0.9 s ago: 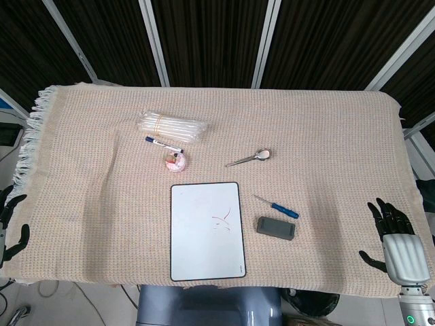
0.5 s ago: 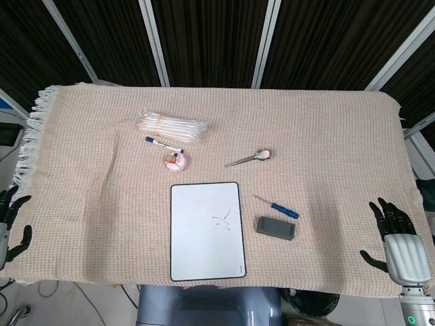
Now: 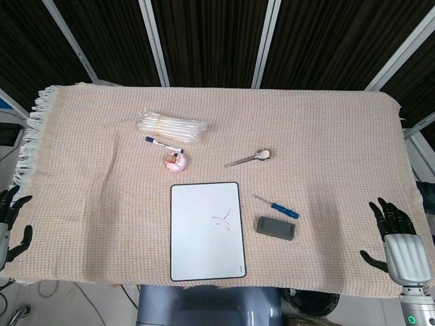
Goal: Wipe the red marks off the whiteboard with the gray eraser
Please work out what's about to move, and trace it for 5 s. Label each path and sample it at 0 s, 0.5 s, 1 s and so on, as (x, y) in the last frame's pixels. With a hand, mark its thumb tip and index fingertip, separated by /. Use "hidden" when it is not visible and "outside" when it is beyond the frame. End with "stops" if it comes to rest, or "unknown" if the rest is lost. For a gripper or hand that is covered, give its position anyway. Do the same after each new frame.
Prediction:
gray eraser: (276, 228) (276, 228) (276, 228) (276, 228) (276, 228) (276, 228) (274, 227) (261, 221) (239, 215) (222, 214) (217, 212)
left robot hand: (29, 226)/(32, 197) (29, 226)/(32, 197) (26, 225)/(27, 195) stops
right robot hand: (360, 251)/(370, 202) (343, 261)/(347, 210) (314, 255)/(313, 206) (290, 248)/(288, 210) (279, 242)/(276, 213) (271, 238)/(269, 215) (267, 235)/(265, 214) (255, 229)/(253, 209) (232, 223)/(229, 204) (215, 222)/(211, 203) (211, 221)/(206, 202)

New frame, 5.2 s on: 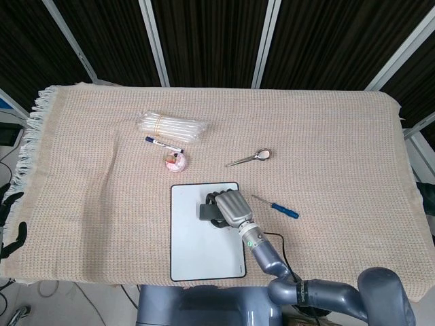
gray eraser: (218, 212) (221, 234) (229, 226) (238, 203) (251, 196) (269, 210) (280, 227) (282, 232) stops
right robot hand: (211, 221)/(207, 202) (215, 243)/(209, 224) (222, 235)/(218, 216) (231, 210)/(229, 191) (244, 203)/(242, 184) (262, 218)/(260, 197) (272, 235)/(271, 214) (276, 244)/(271, 212) (286, 235)/(284, 188) (328, 230)/(336, 180) (353, 245)/(365, 198)

